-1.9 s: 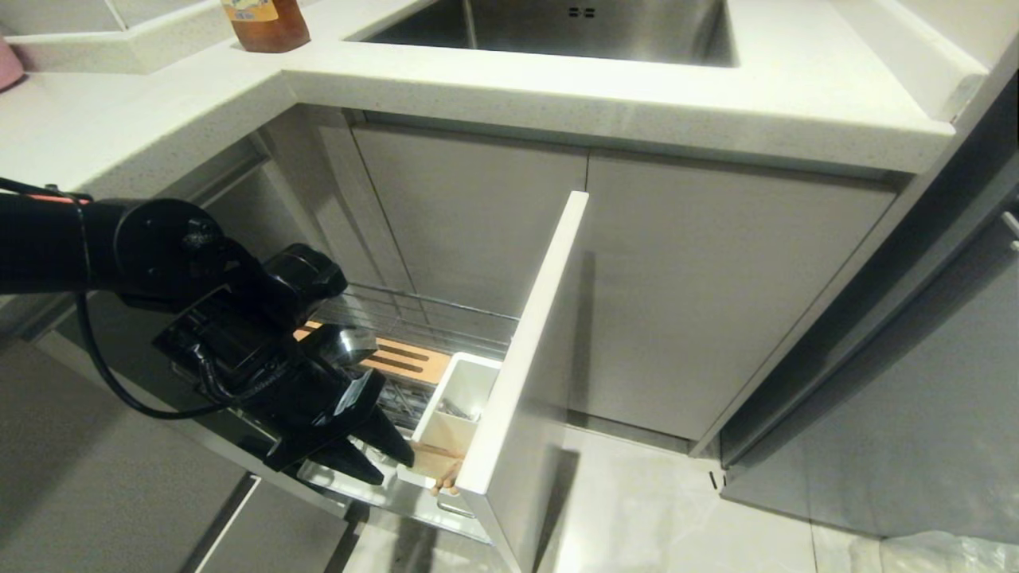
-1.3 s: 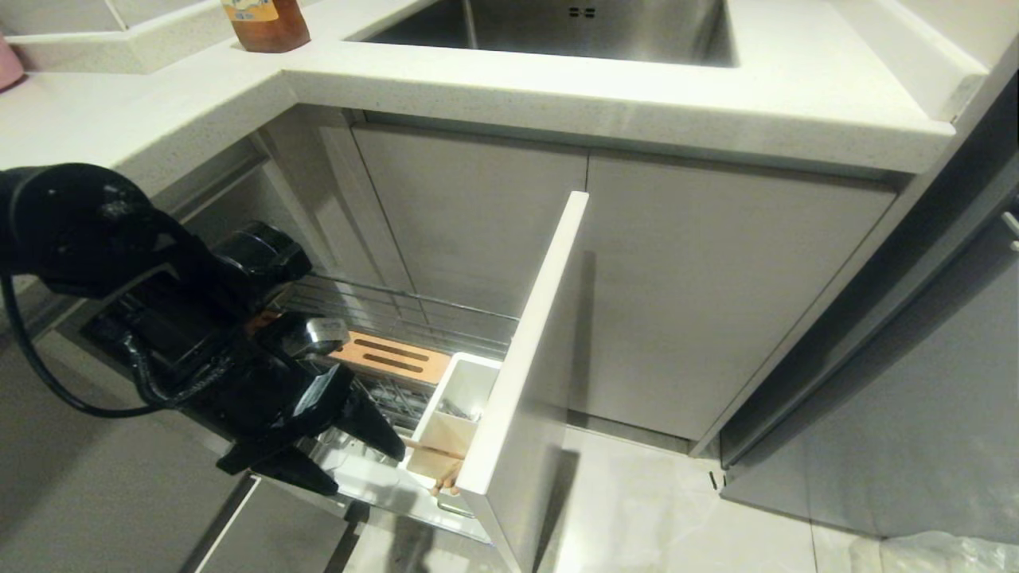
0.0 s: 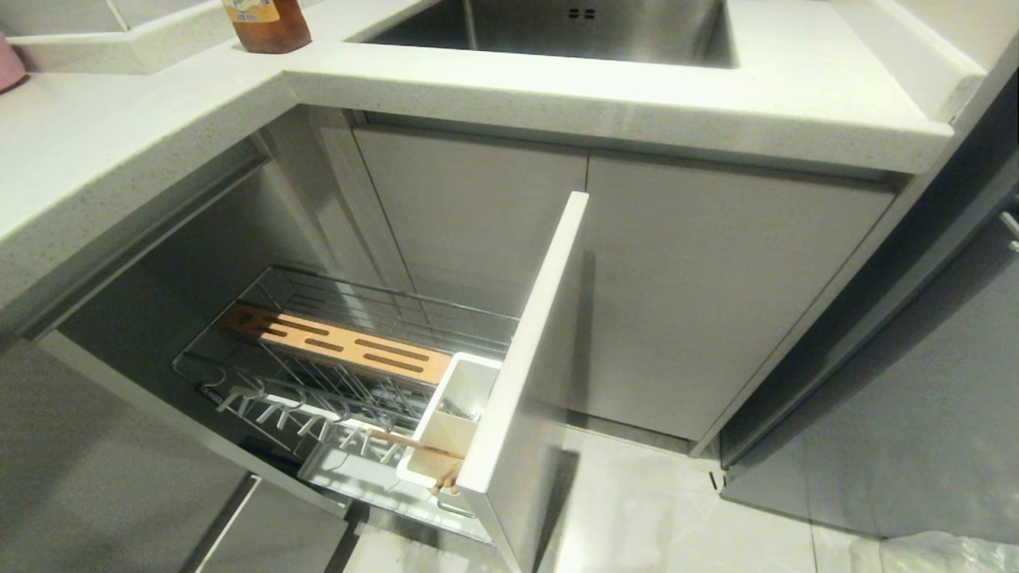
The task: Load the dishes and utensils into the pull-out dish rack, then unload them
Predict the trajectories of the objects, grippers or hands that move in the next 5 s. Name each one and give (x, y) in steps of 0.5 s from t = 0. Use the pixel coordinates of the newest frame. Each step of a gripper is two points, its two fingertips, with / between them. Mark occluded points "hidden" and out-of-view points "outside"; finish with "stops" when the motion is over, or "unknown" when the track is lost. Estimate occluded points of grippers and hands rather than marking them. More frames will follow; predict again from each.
robot's left gripper: outside outside outside outside outside outside outside outside outside outside (92, 476)/(95, 473)

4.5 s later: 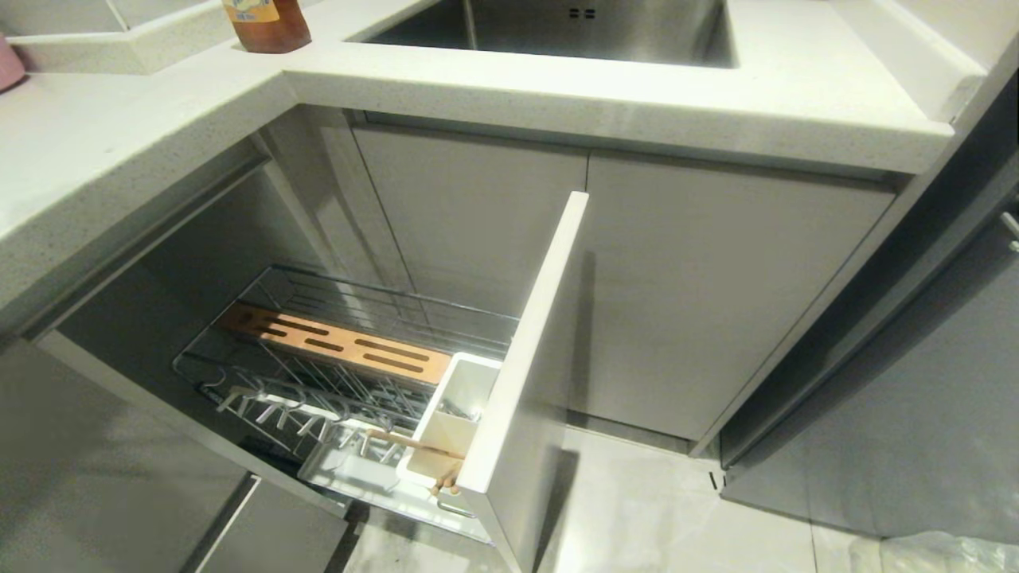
wooden chopstick: hidden (136, 401) (181, 492) (262, 522) (321, 494) (357, 475) (369, 470) (392, 462) (404, 458) stops
robot's left gripper: outside (92, 463)/(95, 461) (177, 526)/(181, 525) (329, 523)/(334, 521) (381, 492)/(385, 491) (385, 481)/(388, 480) (396, 476)/(400, 475) (384, 480)/(416, 472) (358, 483)/(424, 466) (298, 438)/(336, 430) (79, 273)/(80, 273)

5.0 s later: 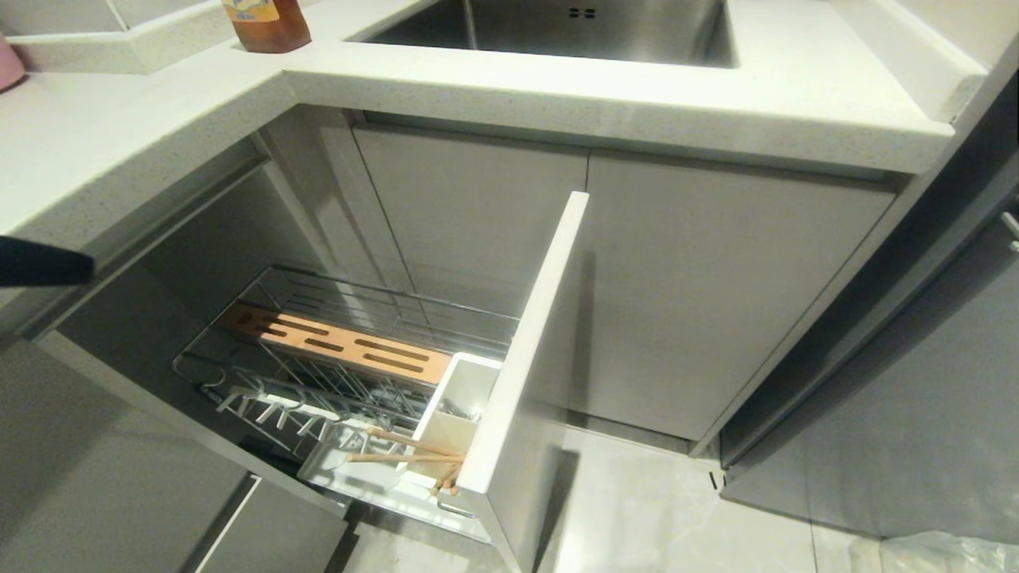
robot's left gripper: (79, 273)/(80, 273) outside outside outside outside outside outside outside outside outside outside

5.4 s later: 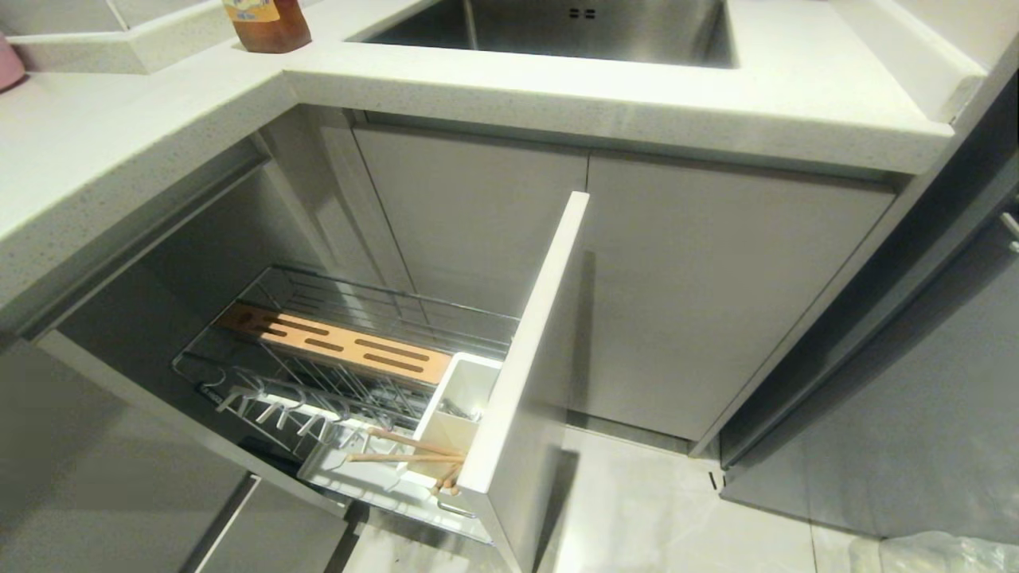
metal spoon: hidden hidden hidden hidden hidden hidden hidden (207, 315) (264, 366) (345, 389) (398, 387)
robot's left gripper: outside outside outside outside outside outside outside (195, 288)/(195, 287) (290, 386)/(291, 385) (375, 389)/(376, 388) (415, 380)/(416, 379)

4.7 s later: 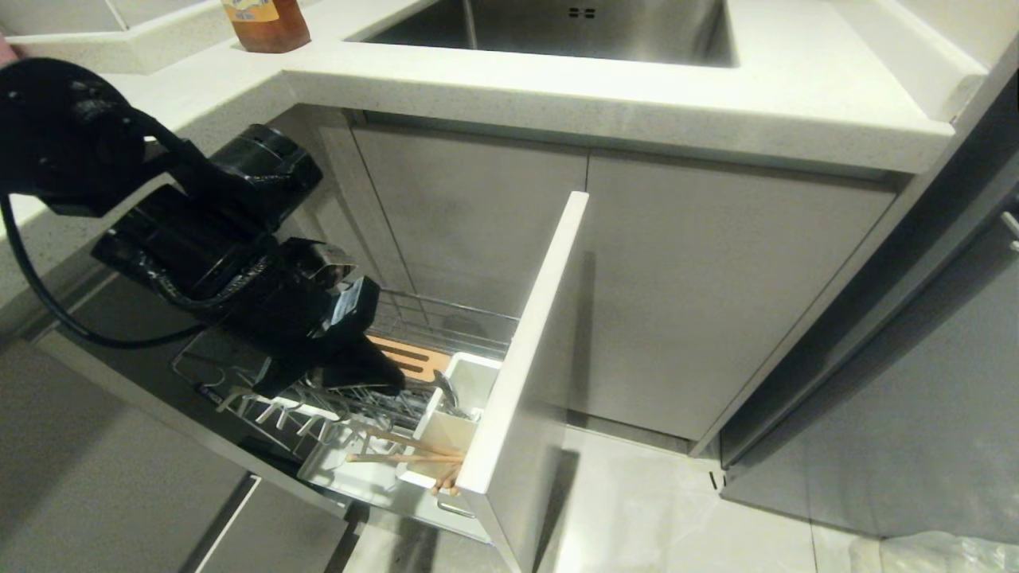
metal spoon: (382, 390) (411, 386) (430, 393) (443, 398) (449, 402) (454, 405) stops
robot's left gripper: (397, 388)/(398, 387) (424, 383)/(425, 382) (438, 393)/(439, 392) (451, 402)/(452, 401) (452, 407)/(462, 401) (424, 415)/(475, 383) (392, 386)/(452, 344) (319, 293)/(320, 292) outside outside outside

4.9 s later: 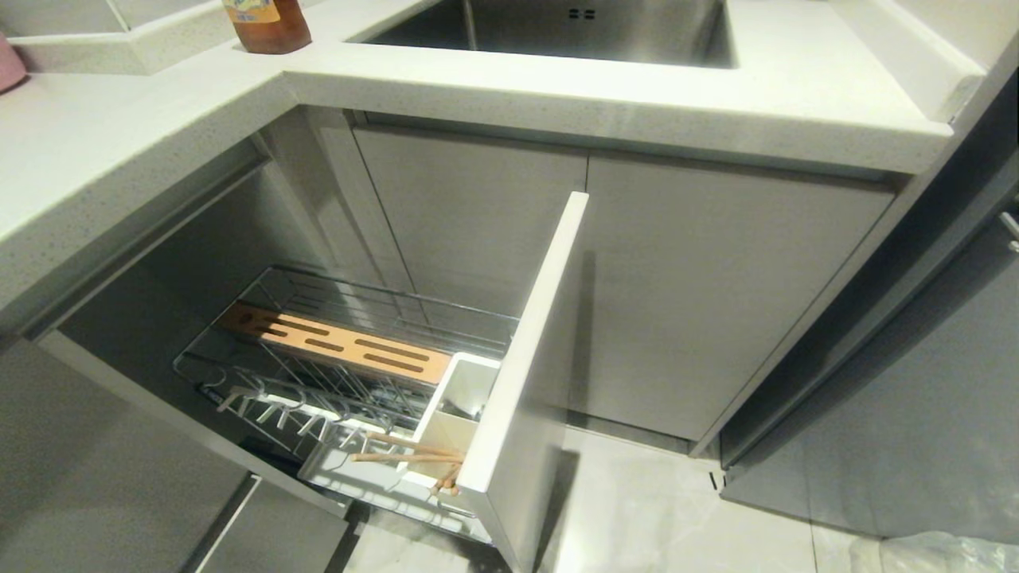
white bowl: hidden hidden hidden hidden hidden hidden hidden hidden hidden (146, 132) (323, 232)
robot's left gripper: outside outside outside outside outside outside outside outside outside (120, 44)/(116, 36) (301, 174)/(300, 169)

